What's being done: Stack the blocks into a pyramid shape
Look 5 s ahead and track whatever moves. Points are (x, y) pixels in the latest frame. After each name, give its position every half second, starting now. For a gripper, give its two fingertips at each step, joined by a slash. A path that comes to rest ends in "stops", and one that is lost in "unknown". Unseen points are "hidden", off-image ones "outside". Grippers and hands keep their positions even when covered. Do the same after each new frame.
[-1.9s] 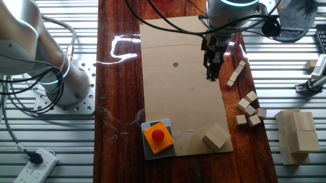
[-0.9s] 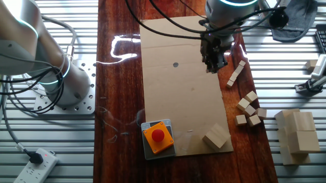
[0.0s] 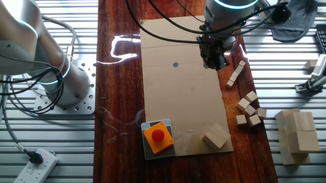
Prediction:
gripper: (207, 66)/(207, 66) (213, 68)/(213, 69) (230, 73)/(234, 77) (232, 75)/(239, 81) (230, 74)/(238, 81) (230, 74)/(238, 81) (230, 74)/(238, 81) (230, 74)/(238, 81) (231, 74)/(239, 81) (230, 78)/(238, 85) (227, 79)/(235, 86)

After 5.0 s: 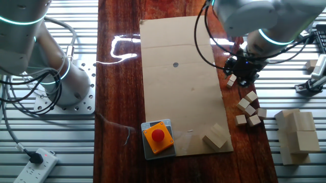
small wooden cube: (230, 84) (230, 84) (230, 84) (231, 83) (229, 81) (219, 78) (205, 77) (198, 80) (197, 84) (196, 88) (196, 91)
gripper: (227, 79)/(235, 86) (227, 80)/(235, 87) (226, 81)/(234, 88) (228, 83)/(231, 86) (226, 82)/(229, 85) (217, 79)/(221, 81) (201, 78)/(205, 80) (195, 81)/(199, 82) (195, 85)/(200, 85) (193, 89)/(198, 89) (193, 91)/(198, 92)

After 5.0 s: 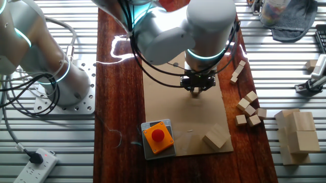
gripper: (193, 91)/(198, 92) (193, 92)/(197, 92) (193, 92)/(197, 92) (191, 92)/(200, 92) (191, 92)/(201, 92) (188, 89)/(203, 90) (196, 85)/(212, 87) (209, 80)/(224, 83) (224, 77)/(239, 81) (227, 78)/(242, 83) (227, 78)/(241, 83)

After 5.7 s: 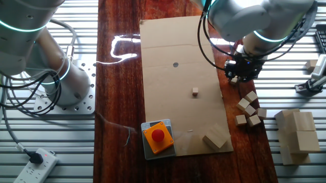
small wooden cube: (234, 80) (233, 80) (227, 78) (217, 78) (206, 79) (198, 80) (196, 83) (196, 85) stops
gripper: (230, 81)/(235, 82) (230, 81)/(234, 82) (224, 79)/(228, 80) (211, 79)/(215, 80) (200, 81)/(205, 81) (195, 81)/(200, 82) (194, 85)/(198, 85) stops

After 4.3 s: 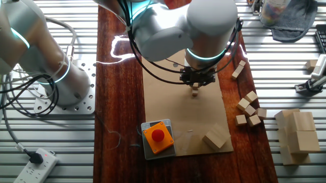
gripper: (193, 85)/(198, 85) (193, 86)/(198, 86) (193, 86)/(197, 87) (193, 86)/(197, 87) (193, 87)/(197, 87) (193, 87)/(197, 87) (192, 87)/(198, 87) (188, 87)/(202, 87) (187, 85)/(203, 86) (187, 81)/(202, 82) (193, 78)/(200, 79)

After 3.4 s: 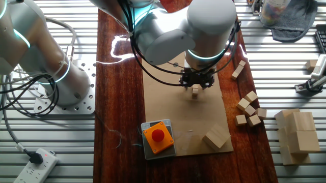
gripper: (189, 87)/(201, 87) (188, 86)/(203, 87) (187, 81)/(203, 83) (191, 78)/(201, 80) (205, 74)/(210, 76) (222, 72)/(232, 76) (222, 72)/(232, 76) (222, 72)/(232, 76) (222, 72)/(232, 76) (223, 72)/(233, 76) (235, 71)/(245, 75)

